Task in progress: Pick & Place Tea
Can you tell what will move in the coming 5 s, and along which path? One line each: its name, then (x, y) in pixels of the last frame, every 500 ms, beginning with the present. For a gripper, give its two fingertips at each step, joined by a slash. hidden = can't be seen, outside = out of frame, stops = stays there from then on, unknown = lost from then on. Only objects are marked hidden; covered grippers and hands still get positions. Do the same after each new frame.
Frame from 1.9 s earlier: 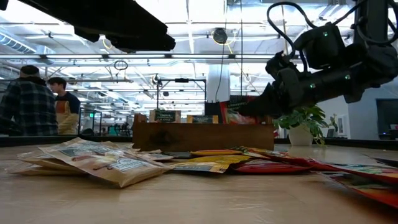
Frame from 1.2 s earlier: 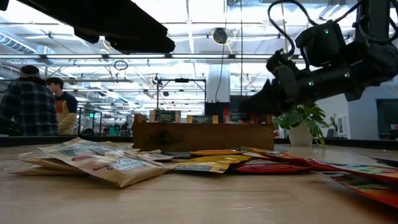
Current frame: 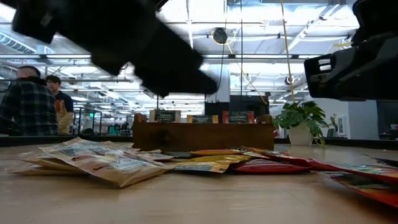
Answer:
red strawberry tea packet: (239, 129) (239, 129) (239, 129) (239, 129) (239, 129) (239, 129) (237, 129) (234, 129) (235, 129) (240, 129) (248, 129)
orange mango tea packet: (255, 152) (255, 152) (255, 152) (255, 153) (257, 153) (257, 153) (256, 153) (253, 153) (254, 153) (260, 154) (268, 154)
beige vanilla tea packet: (104, 162) (105, 162) (106, 162) (103, 163) (89, 168) (72, 171) stops
yellow tea packet: (206, 164) (207, 164) (208, 165) (206, 166) (197, 168) (190, 170) (196, 170) (205, 169) (208, 170) (205, 170) (186, 174)
yellow and red tea packet: (216, 152) (216, 152) (216, 152) (217, 153) (219, 156) (218, 157) (220, 155) (230, 155) (247, 155) (275, 154) (321, 161)
red tea packet: (272, 166) (272, 166) (272, 166) (275, 167) (286, 168) (284, 168) (286, 168) (293, 169) (301, 169) (310, 170) (322, 172)
wooden tea box: (203, 136) (203, 136) (203, 136) (203, 136) (203, 136) (203, 136) (202, 136) (199, 136) (200, 136) (206, 136) (214, 136)
robot's left gripper: (223, 89)/(209, 66) (224, 106)/(227, 106) (210, 147)/(213, 159) (201, 166)/(200, 177) (190, 184)/(186, 188) (189, 186)/(184, 190) (189, 181)/(186, 187) (204, 183)/(203, 190) (204, 183)/(203, 189) (208, 178)/(208, 184) (194, 107)/(191, 112)
robot's right gripper: (329, 98)/(319, 99) (280, 129)/(280, 129) (265, 116)/(265, 116) (257, 120)/(257, 120) (249, 120)/(249, 120) (250, 123)/(250, 123) (244, 147)/(242, 151) (236, 166)/(234, 173) (261, 188)/(258, 191) (272, 189)/(272, 190) (258, 106)/(258, 106)

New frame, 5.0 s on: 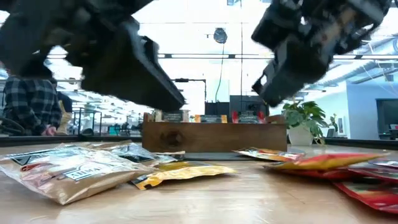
orange mango tea packet: (269, 154) (269, 154) (269, 154) (262, 156) (255, 158) (250, 159) (249, 158) (244, 145) (238, 133) (233, 120) (237, 113)
yellow tea packet: (183, 174) (183, 174) (183, 174) (183, 174) (183, 174) (184, 174) (184, 174) (181, 173) (177, 172) (174, 172) (170, 171)
robot's left gripper: (190, 104)/(186, 110) (195, 96)/(195, 98) (201, 112)/(215, 101) (206, 140)/(224, 130) (208, 139)/(226, 131) (197, 161)/(217, 147) (199, 163)/(220, 149) (212, 169)/(233, 162) (225, 158)/(226, 158) (207, 92)/(207, 92) (214, 79)/(214, 79)
robot's right gripper: (257, 100)/(257, 100) (271, 117)/(271, 117) (281, 133)/(281, 133) (285, 143)/(285, 143) (273, 170)/(273, 170) (269, 173)/(269, 173) (262, 162)/(262, 162) (258, 165)/(258, 165) (256, 164)/(256, 164) (263, 50)/(256, 54) (257, 68)/(244, 81)

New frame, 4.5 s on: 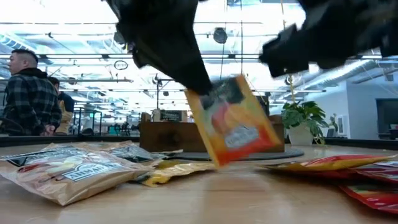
orange mango tea packet: (233, 121) (237, 113) (240, 105) (243, 98) (226, 78) (207, 76) (205, 103) (207, 115) (208, 126) (210, 133) (210, 133)
yellow tea packet: (174, 172) (171, 171) (167, 171) (164, 170) stops
robot's left gripper: (208, 96)/(209, 96) (213, 79)/(213, 79) (223, 76)/(223, 76) (225, 77)/(225, 77) (193, 43)/(198, 38) (123, 33)/(125, 31) (119, 53)/(121, 53) (120, 52)/(122, 52) (118, 56)/(120, 56) (118, 57)/(120, 56) (115, 56)/(111, 53)
robot's right gripper: (262, 58)/(255, 62) (257, 67)/(244, 79) (242, 72)/(234, 81) (243, 83)/(242, 83) (226, 66)/(226, 66) (209, 73)/(209, 73) (206, 102)/(206, 102) (207, 105)/(207, 105) (207, 105)/(208, 107) (211, 79)/(212, 80) (245, 74)/(245, 74)

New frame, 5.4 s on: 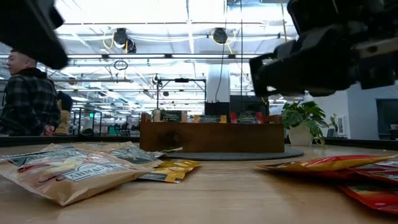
beige vanilla tea packet: (71, 172) (71, 172) (71, 172) (71, 172) (71, 172) (73, 172) (74, 135) (82, 77) (112, 42) (148, 54) (176, 51)
robot's left gripper: (73, 68)/(56, 54) (13, 94)/outside outside outside (15, 189)/(31, 172) (36, 182)/(38, 181) (44, 146)/(44, 146) (51, 32)/(51, 32) (88, 11)/(88, 11) (130, 35)/(130, 35) (181, 25)/(181, 25)
robot's right gripper: (254, 79)/(254, 79) (173, 86)/(173, 86) (132, 164)/(132, 164) (118, 128)/(118, 128) (118, 142)/(118, 142) (121, 151)/(121, 151) (121, 148)/(121, 148) outside outside outside outside/(225, 6)

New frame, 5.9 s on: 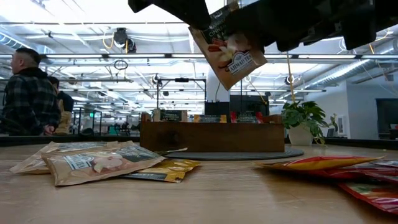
beige vanilla tea packet: (228, 46) (229, 43) (230, 41) (230, 41) (207, 21) (167, 80) (164, 98) (168, 109) (172, 120) (173, 124) (173, 124)
robot's left gripper: (208, 30)/(208, 30) (207, 32)/(207, 32) (211, 27)/(216, 22) (165, 8)/outside outside (67, 16)/outside (69, 17)/outside (72, 17)/(66, 0) (72, 17)/outside (70, 18)/outside (68, 18)/outside
robot's right gripper: (222, 25)/(213, 36) (215, 28)/(214, 28) (214, 26)/(214, 26) (223, 28)/(223, 28) (204, 9)/(204, 9) (166, 69)/(166, 69) (160, 89)/(160, 89) (161, 98)/(161, 98) (159, 97)/(162, 99) (162, 88)/(167, 92) (178, 80)/(180, 82)

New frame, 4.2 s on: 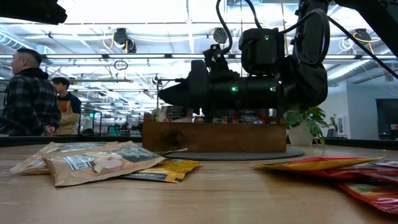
robot's left gripper: (72, 17)/outside (68, 18)/outside (71, 19)/(61, 1) (89, 40)/(86, 27) (100, 55)/(99, 47) (99, 55)/(98, 48) (100, 56)/(99, 48) (100, 56)/(99, 48) (105, 57)/(104, 54) (173, 63)/(177, 64) (183, 99)/(183, 99)
robot's right gripper: (158, 95)/(163, 99) (168, 81)/(172, 84) (183, 84)/(183, 84) (186, 97)/(186, 97) (178, 113)/(178, 113) (174, 108)/(174, 108) (169, 112)/(169, 112) (179, 123)/(179, 123) (173, 113)/(173, 113) (267, 101)/(267, 101) (331, 60)/(331, 60)

